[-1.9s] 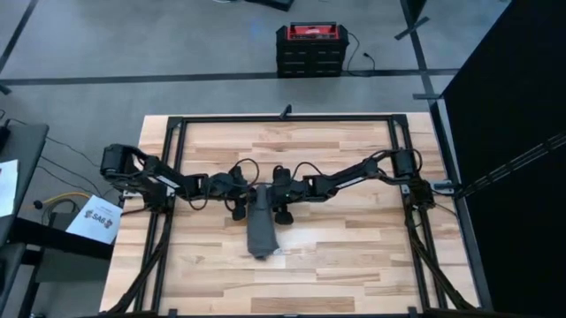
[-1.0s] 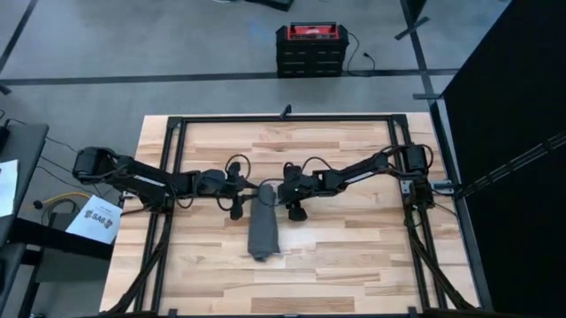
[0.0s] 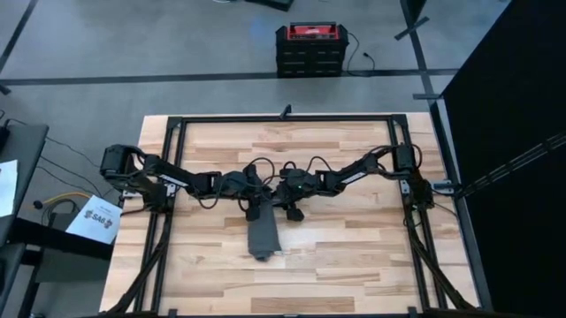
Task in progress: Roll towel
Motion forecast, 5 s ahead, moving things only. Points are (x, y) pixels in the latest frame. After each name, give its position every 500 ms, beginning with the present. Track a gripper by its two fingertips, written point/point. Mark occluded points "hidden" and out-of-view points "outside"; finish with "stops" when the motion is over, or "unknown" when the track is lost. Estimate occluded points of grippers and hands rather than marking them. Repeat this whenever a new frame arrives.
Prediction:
left gripper: (272, 191)/(271, 200) (258, 192)/(259, 199) (254, 195)/(254, 203) (256, 196)/(256, 203) (256, 195)/(257, 202) (257, 193)/(258, 201) (258, 191)/(260, 199) (262, 199)/(263, 207) (266, 208)/(267, 217) (271, 218)/(272, 228) (279, 228)/(278, 237)
right gripper: (272, 204)/(272, 206) (274, 200)/(274, 201) (272, 197)/(272, 199) (272, 196)/(272, 198) (273, 195)/(273, 197) (273, 192)/(273, 194) (272, 188)/(272, 190) (268, 188)/(268, 190) (264, 189)/(264, 191) stops

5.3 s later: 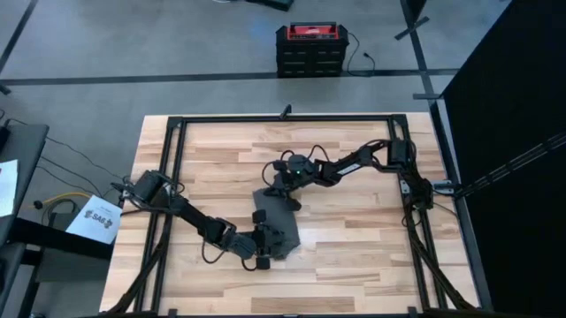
left gripper: (284, 233)/(283, 243) (281, 241)/(280, 250) (255, 222)/(256, 231) (249, 186)/(251, 195) (241, 175)/(242, 183) (235, 175)/(236, 182) (228, 170)/(230, 178) (225, 166)/(226, 174) (220, 163)/(222, 171) (220, 163)/(222, 171) (220, 168)/(222, 177)
right gripper: (263, 193)/(263, 194) (268, 193)/(268, 195) (303, 221)/(303, 223) (329, 191)/(329, 192) (340, 180)/(340, 181) (341, 182)/(341, 182) (341, 183)/(341, 184) (341, 185)/(341, 186) (343, 185)/(343, 186) (352, 178)/(352, 179) (353, 174)/(353, 176)

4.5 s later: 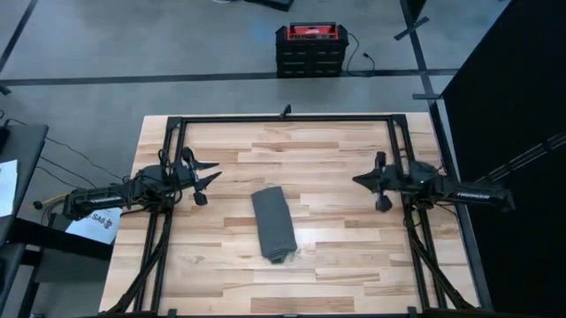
left gripper: (220, 163)/(222, 171) (220, 168)/(222, 177) (222, 178)/(222, 187) stops

